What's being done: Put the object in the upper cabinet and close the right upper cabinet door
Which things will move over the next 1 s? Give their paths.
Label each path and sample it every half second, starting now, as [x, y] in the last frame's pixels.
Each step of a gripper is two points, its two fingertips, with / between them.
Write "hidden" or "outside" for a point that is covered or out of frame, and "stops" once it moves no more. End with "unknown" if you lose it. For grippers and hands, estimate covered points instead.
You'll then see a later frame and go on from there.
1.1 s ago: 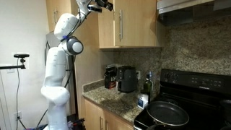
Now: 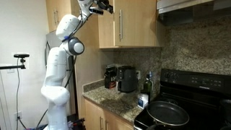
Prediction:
gripper: [113, 12]/[119, 14] [114, 16]/[118, 18] [115, 18]/[115, 21]

